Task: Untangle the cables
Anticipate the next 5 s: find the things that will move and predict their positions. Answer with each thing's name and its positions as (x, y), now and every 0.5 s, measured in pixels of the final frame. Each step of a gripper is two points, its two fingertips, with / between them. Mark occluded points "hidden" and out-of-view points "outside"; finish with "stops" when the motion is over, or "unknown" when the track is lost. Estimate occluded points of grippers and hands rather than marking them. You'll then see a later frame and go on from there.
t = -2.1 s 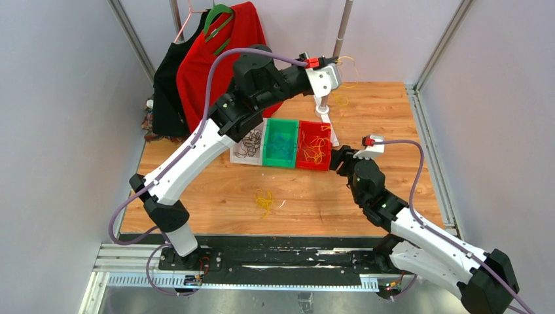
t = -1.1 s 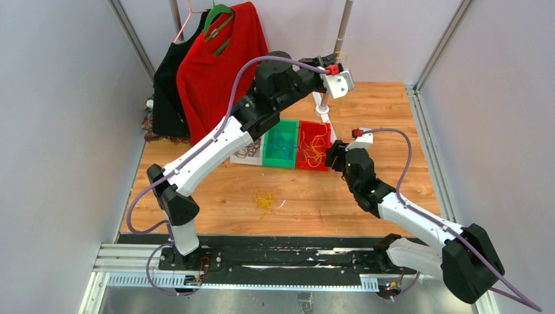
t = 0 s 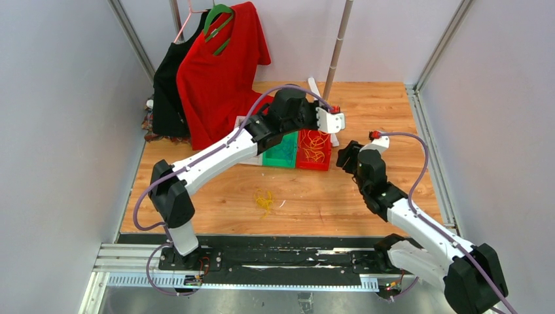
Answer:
thin yellow cable: (265, 202) (265, 202) (265, 202) (265, 202) (265, 202) (265, 202) (266, 200) (267, 191) (270, 182) (274, 179) (276, 180)
robot's left gripper: (320, 108)/(320, 108) (317, 121)/(317, 121) (315, 134)/(315, 134) (309, 143)/(310, 147) (310, 111)/(318, 136) (263, 180)/(263, 200) (262, 194)/(261, 205) (265, 187)/(265, 187) (264, 182)/(264, 182) (267, 181)/(267, 181) (261, 173)/(260, 179)
robot's right gripper: (341, 150)/(353, 154) (342, 154)/(355, 158) (353, 149)/(367, 156) (364, 150)/(379, 159) (357, 150)/(372, 158) (339, 159)/(354, 163) (332, 165)/(343, 167) (309, 173)/(323, 172) (283, 177)/(295, 170) (276, 174)/(283, 169) (285, 163)/(286, 163)

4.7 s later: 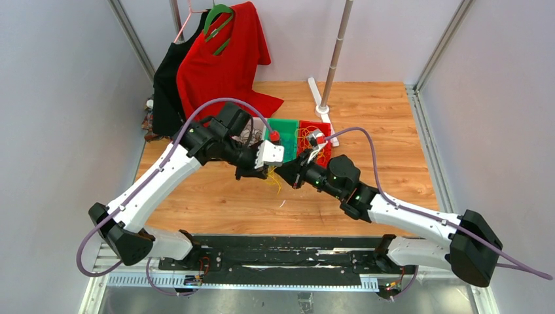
thin yellow cable: (275, 179) (277, 182) (279, 186) (281, 183) (280, 180) (280, 175) (274, 183) (276, 169) (277, 166) (273, 174) (268, 182)
robot's left gripper: (267, 178)/(267, 178) (260, 161)/(255, 191) (276, 156)/(277, 181) (279, 168)/(280, 180) (278, 173)/(278, 173) (276, 174)/(276, 174) (280, 167)/(280, 167) (277, 156)/(277, 156) (278, 158)/(278, 158) (279, 167)/(279, 167) (281, 164)/(281, 164)
robot's right gripper: (273, 168)/(274, 167) (290, 163)/(291, 163) (278, 170)/(278, 169) (277, 171)/(278, 171) (277, 169)/(277, 169) (279, 158)/(284, 155) (272, 163)/(281, 159) (292, 162)/(305, 152) (282, 158)/(297, 146) (276, 149)/(294, 139) (258, 160)/(271, 153)

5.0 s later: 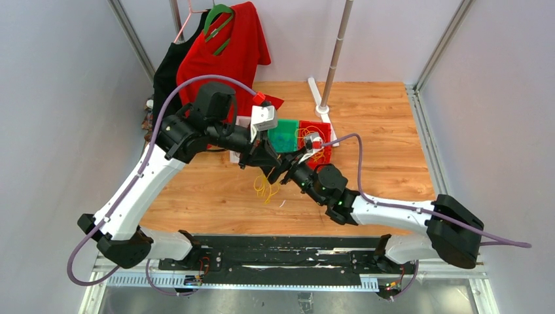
thin yellow cable: (265, 185) (283, 153) (286, 132) (288, 131) (292, 138) (310, 120) (320, 114) (318, 126) (314, 141) stops
robot's left gripper: (281, 164)/(281, 164) (282, 139)/(282, 139) (275, 112)/(275, 112) (274, 97)/(274, 97) (307, 89)/(307, 89) (320, 71)/(320, 71) (324, 68)/(324, 68) (321, 90)/(321, 90) (315, 124)/(315, 124) (317, 138)/(318, 139) (306, 118)/(313, 142)
robot's right gripper: (258, 161)/(271, 154) (260, 179)/(272, 173) (278, 183)/(289, 180) (291, 176)/(304, 172) (325, 135)/(343, 134) (345, 142)/(364, 146) (349, 144)/(367, 149) (352, 144)/(370, 150) (356, 145)/(373, 151) (357, 145)/(374, 152) (358, 138)/(378, 145)

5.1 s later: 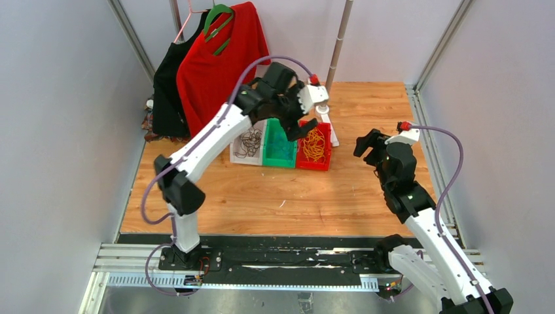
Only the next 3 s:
robot's left gripper: (298, 112)/(307, 136) (209, 115)/(230, 134) (193, 150)/(214, 157) (197, 157)/(218, 163) (195, 151)/(218, 155) stops
robot's right gripper: (360, 138)/(380, 145) (378, 144)/(400, 153) (385, 159)/(407, 168) (395, 168)/(415, 179) (384, 161)/(404, 169) (371, 160)/(393, 163) (370, 158)/(391, 160)

